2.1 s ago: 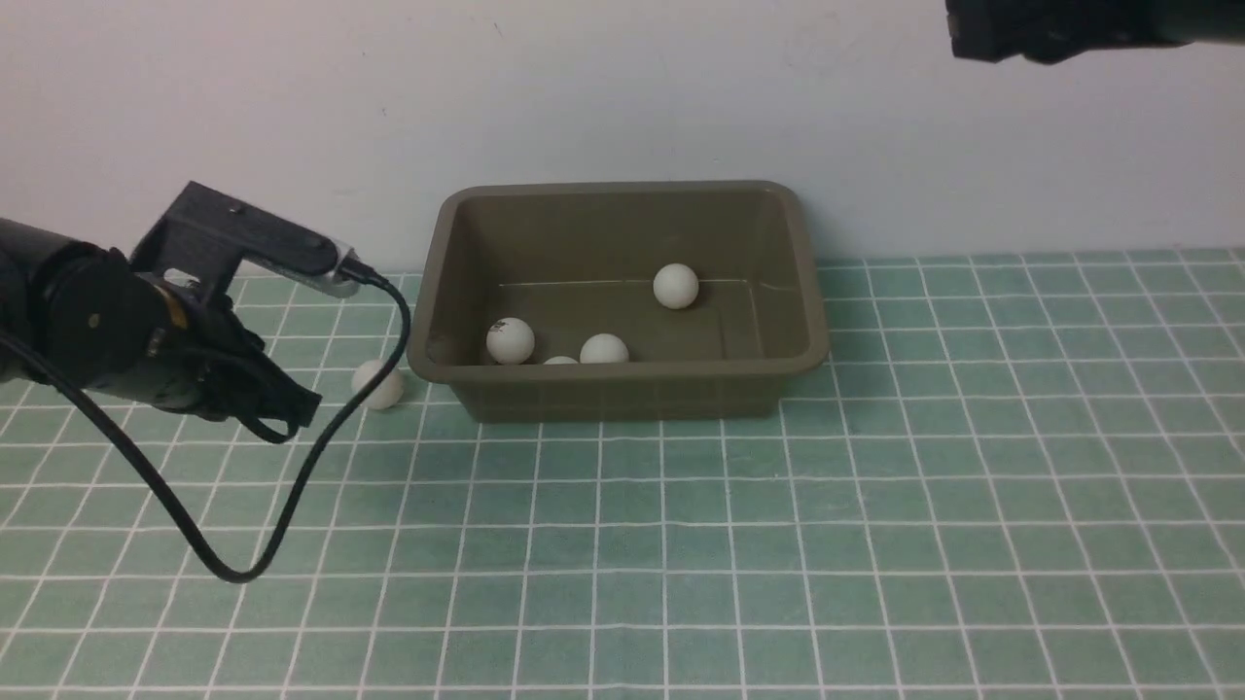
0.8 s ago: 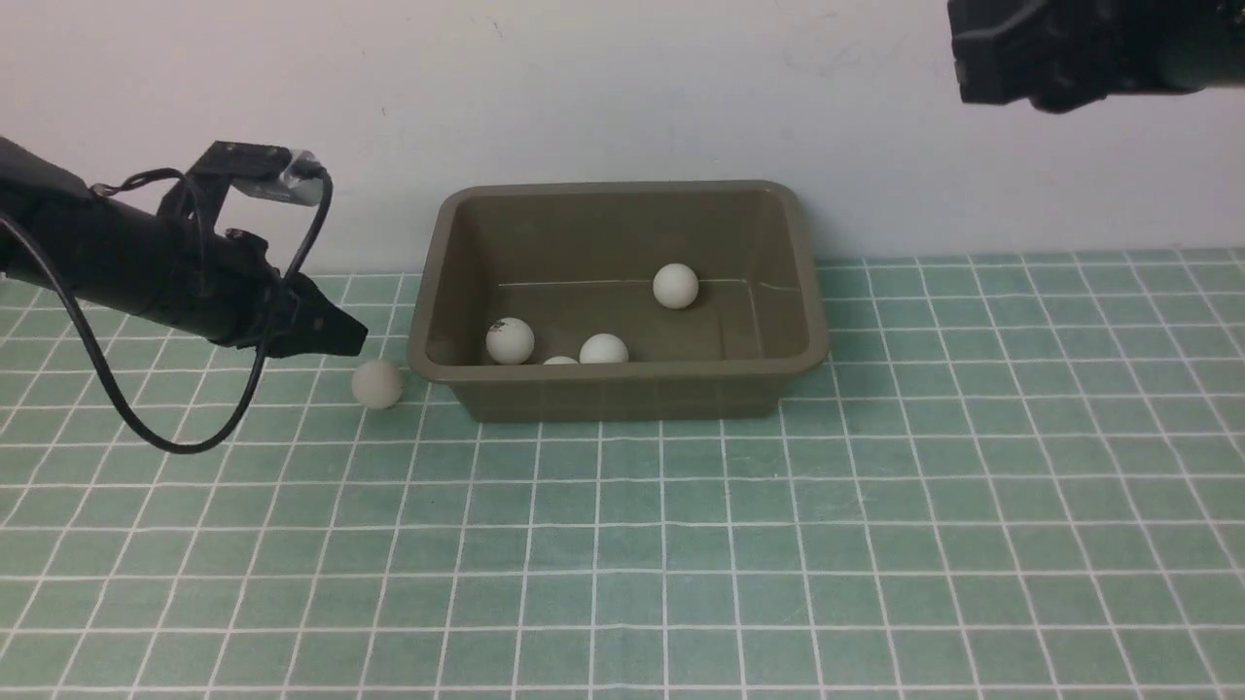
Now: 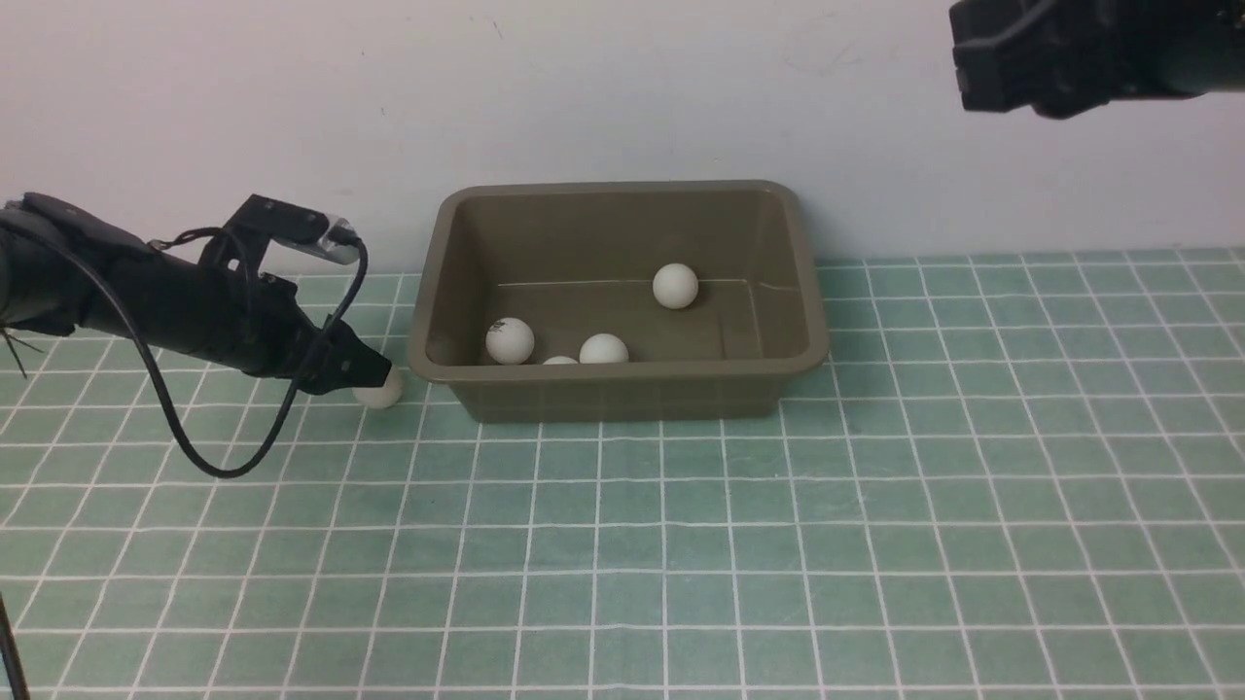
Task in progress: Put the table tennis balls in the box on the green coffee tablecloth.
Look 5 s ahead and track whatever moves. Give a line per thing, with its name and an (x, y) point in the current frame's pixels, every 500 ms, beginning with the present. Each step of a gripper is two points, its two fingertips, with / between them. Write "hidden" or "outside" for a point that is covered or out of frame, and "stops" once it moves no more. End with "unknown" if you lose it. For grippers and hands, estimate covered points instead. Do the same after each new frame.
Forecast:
white table tennis ball: (377, 385) (375, 381) (386, 327) (430, 259) (500, 297) hidden hidden hidden hidden hidden hidden
white table tennis ball: (510, 340) (510, 340) (510, 340) (510, 340) (510, 327) (510, 289) (506, 280) stops
robot's left gripper: (345, 350)/(382, 367) (368, 354)/(406, 373) (365, 342)/(393, 359) (437, 222)/(463, 238) (470, 206)/(507, 233) (347, 62)/(394, 93) (350, 62)/(396, 94) (367, 72)/(411, 103) (367, 73)/(412, 103) (380, 89)/(423, 118) (389, 87)/(431, 115)
robot's right gripper: (980, 27)/(1037, 4) (980, 27)/(1037, 4) (980, 27)/(1037, 4) (981, 34)/(1038, 11) (1004, 15)/outside outside outside (1104, 416)/(1153, 374) (1096, 423)/(1144, 384) (1100, 421)/(1148, 382) outside

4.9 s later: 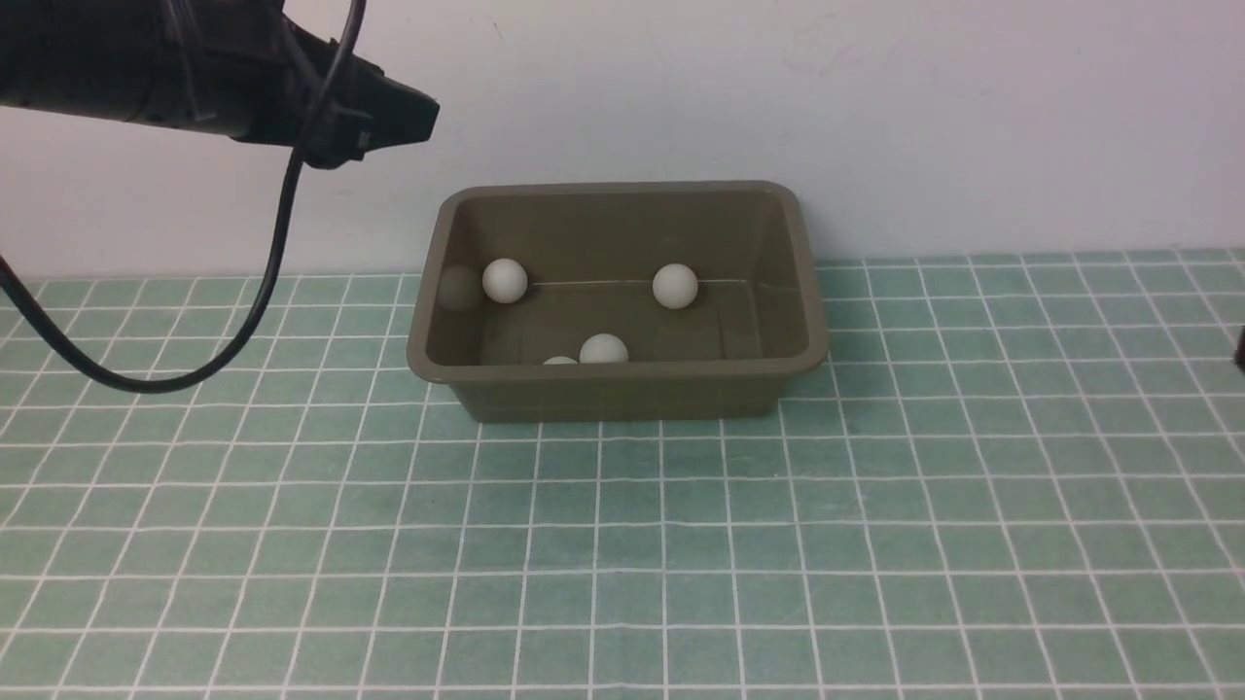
robot's left gripper: (389, 87)/(431, 116) (391, 87)/(433, 115) (410, 89)/(451, 114) (412, 86)/(453, 111) (418, 95)/(457, 119) (423, 102)/(462, 126) (458, 28)/(497, 37) (459, 6)/(498, 29) outside/(503, 2) (285, 101)/(338, 130) outside
robot's right gripper: (1234, 351)/outside outside outside outside outside stops

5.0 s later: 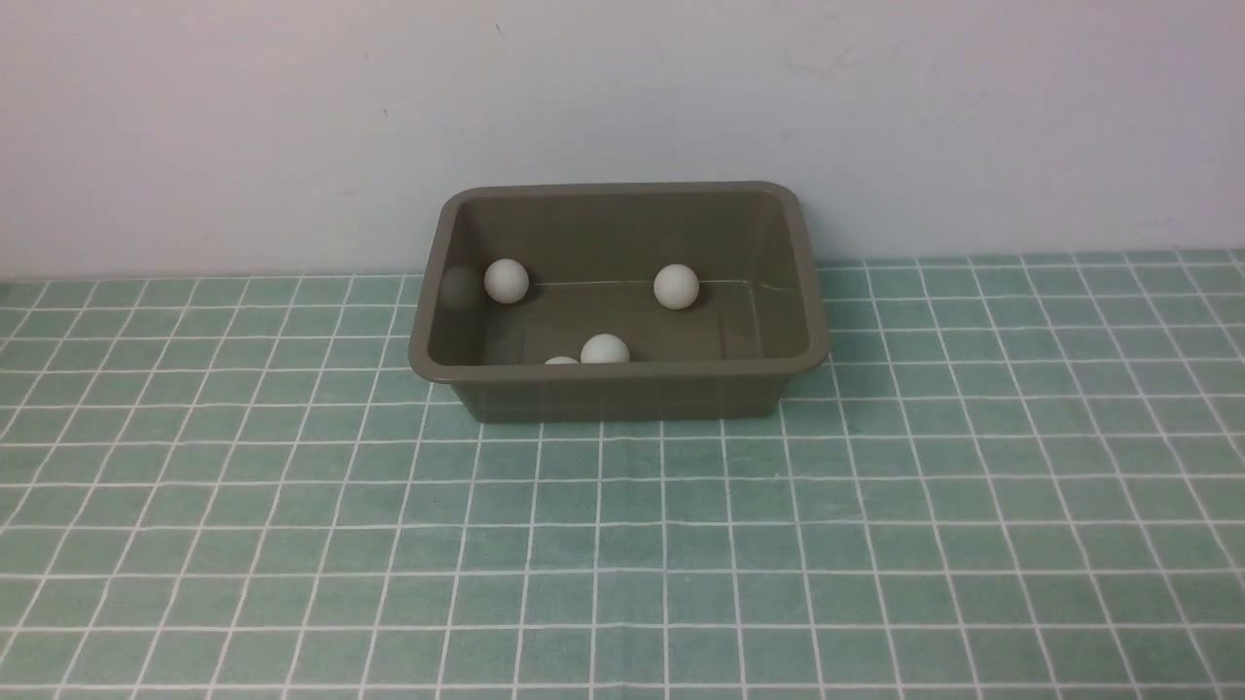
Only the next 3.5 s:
robot's left gripper: outside (45, 628)/(127, 649) outside outside stops

